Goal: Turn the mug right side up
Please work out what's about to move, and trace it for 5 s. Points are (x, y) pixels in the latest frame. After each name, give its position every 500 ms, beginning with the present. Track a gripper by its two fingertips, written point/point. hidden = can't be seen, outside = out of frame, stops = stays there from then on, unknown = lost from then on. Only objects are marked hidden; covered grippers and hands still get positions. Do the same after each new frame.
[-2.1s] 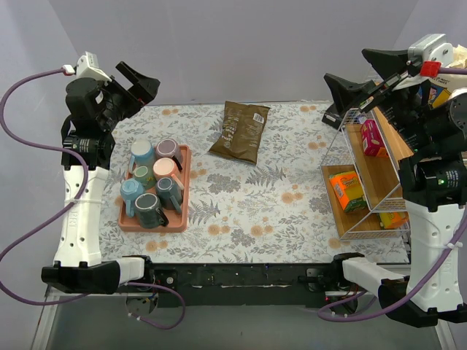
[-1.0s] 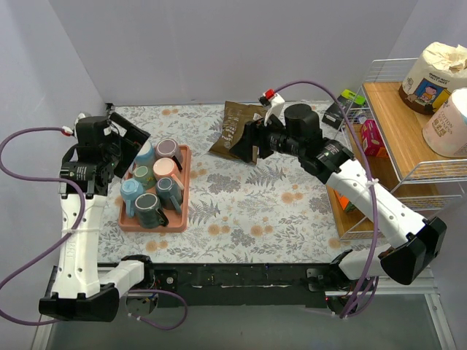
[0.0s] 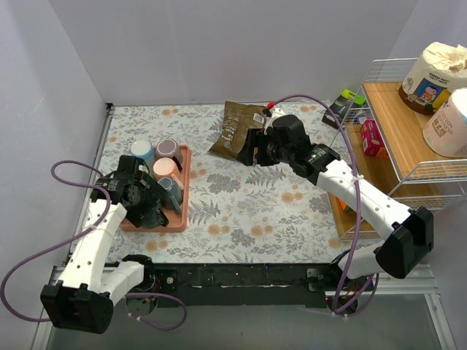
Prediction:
dark green mug: (150, 211) (150, 211) (150, 211) (150, 211) (149, 212) (147, 201) (154, 151) (190, 99) (205, 91) (208, 96) (204, 100)
robot's left gripper: (149, 219)/(166, 200) (151, 222)/(168, 205) (154, 218)/(163, 208) (156, 220)/(163, 213) (157, 218)/(160, 216) (156, 211)/(158, 207) (168, 163)/(171, 160) (198, 113)/(200, 110) (212, 106)/(213, 105) (212, 115)/(213, 114) (211, 117)/(212, 116)
robot's right gripper: (237, 158)/(253, 156) (235, 159)/(250, 159) (235, 161)/(250, 160) (238, 159)/(252, 159) (241, 159)/(255, 160) (241, 160)/(256, 160) (227, 155)/(239, 157) (217, 130)/(222, 140) (215, 115)/(214, 124) (215, 115)/(215, 119) (213, 117)/(213, 119)

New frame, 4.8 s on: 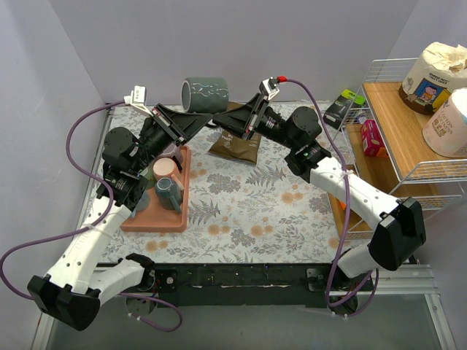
dark green mug: (205, 97) (203, 104) (212, 121) (262, 137) (292, 155) (296, 156) (294, 149) stops
robot's left gripper: (211, 116)/(212, 115) (210, 124)/(214, 118) (199, 142)/(212, 131) (180, 146)/(199, 133) (179, 152)/(199, 138) (180, 161)/(200, 145) (179, 164)/(200, 148) (176, 167)/(198, 150) (163, 168)/(188, 153) (165, 200)/(187, 186) (167, 206)/(183, 194)
robot's right gripper: (214, 116)/(213, 118) (213, 120)/(213, 122) (221, 131)/(222, 132) (265, 140)/(268, 140) (299, 167)/(302, 167) (297, 164)/(300, 164) (294, 158)/(297, 159) (287, 156)/(300, 157) (279, 147)/(299, 148) (266, 149)/(283, 146) (268, 152)/(285, 151)

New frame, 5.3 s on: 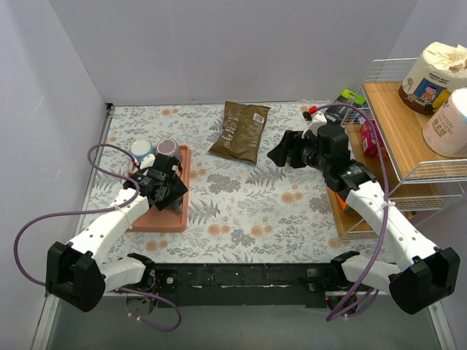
slate blue mug: (169, 193) (169, 193) (168, 191) (167, 172) (182, 132) (199, 110) (209, 103) (208, 102) (222, 113) (241, 128) (275, 154)
robot's left gripper: (169, 202)/(182, 192) (170, 202)/(178, 198) (172, 204)/(175, 201) (168, 179)/(172, 176) (189, 144)/(192, 141) (206, 120)/(208, 119) (213, 120)/(214, 119) (212, 121)/(213, 120) (208, 127)/(215, 122) (180, 149)/(196, 133) (168, 165)/(186, 145)
robot's right gripper: (269, 153)/(285, 152) (269, 153)/(286, 152) (269, 152)/(285, 152) (258, 155)/(272, 156) (229, 153)/(236, 157) (212, 137)/(214, 144) (213, 125)/(211, 131) (213, 124)/(212, 125) (211, 130)/(212, 131) (240, 145)/(241, 145) (278, 171)/(280, 171)

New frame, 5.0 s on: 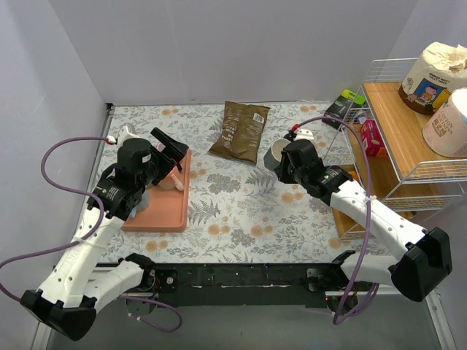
slate blue mug: (277, 156) (271, 157) (268, 152) (267, 148) stops
robot's left gripper: (168, 165)/(186, 145) (166, 171)/(184, 150) (151, 176)/(169, 153) (146, 184)/(164, 160) (141, 191)/(160, 167) (133, 200)/(156, 179) (126, 201)/(150, 185) (125, 190)/(149, 174) (117, 198)/(132, 173) (115, 204)/(123, 174) (129, 200)/(143, 175)
robot's right gripper: (278, 171)/(281, 171) (274, 176)/(276, 175) (271, 168)/(273, 167) (269, 159)/(271, 159) (261, 155)/(276, 153) (262, 145)/(279, 144) (270, 146)/(287, 146) (271, 148)/(287, 149) (269, 147)/(285, 148) (265, 151)/(280, 151) (220, 176)/(232, 169)

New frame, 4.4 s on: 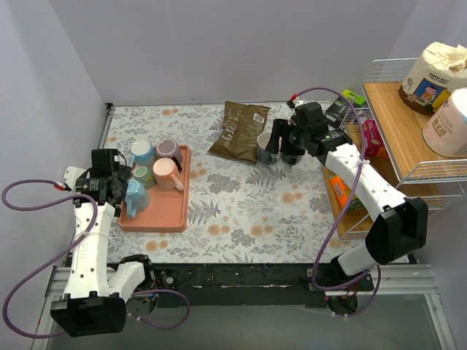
peach pink mug: (167, 173) (167, 173) (167, 173) (167, 173) (167, 174) (168, 177) (174, 162) (192, 123) (205, 109) (208, 112) (210, 114)
robot's left gripper: (116, 206)/(123, 177) (126, 205)/(139, 179) (157, 188)/(175, 168) (166, 187)/(181, 173) (169, 186)/(177, 179) (171, 183)/(174, 181) (176, 174)/(179, 172) (199, 136)/(201, 134) (209, 126)/(210, 124) (212, 133)/(213, 131) (212, 135)/(213, 134)
robot's right gripper: (266, 149)/(282, 150) (229, 172)/(242, 166) (214, 177)/(227, 170) (228, 177)/(242, 171) (233, 177)/(247, 172) (235, 177)/(249, 172) (230, 180)/(245, 175) (216, 158)/(225, 157) (209, 147)/(211, 149) (216, 135)/(215, 136) (214, 139)/(214, 139)

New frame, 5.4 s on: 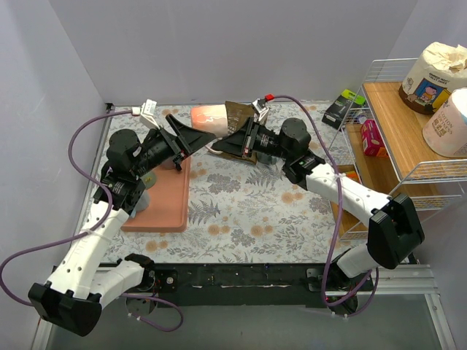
peach pink mug: (209, 122) (244, 149) (251, 173) (250, 168) hidden (243, 151) stops
brown pouch: (240, 132) (240, 132) (240, 132) (240, 132) (238, 125) (237, 120) stops
robot's left gripper: (204, 142)/(214, 134) (165, 141)/(188, 129) (161, 152)/(184, 137) (161, 155)/(183, 139) (161, 156)/(183, 140) (160, 157)/(183, 141) (162, 158)/(185, 142) (166, 170)/(188, 155) (166, 174)/(188, 161) (166, 164)/(182, 156) (171, 163)/(177, 160)
robot's right gripper: (214, 145)/(214, 145) (247, 167)/(249, 168) (258, 189)/(260, 188) (253, 184)/(255, 184) (246, 170)/(247, 170) (247, 168)/(250, 167) (238, 170)/(253, 168) (237, 151)/(254, 149) (242, 160)/(258, 160) (245, 160)/(260, 160) (246, 160)/(261, 160)

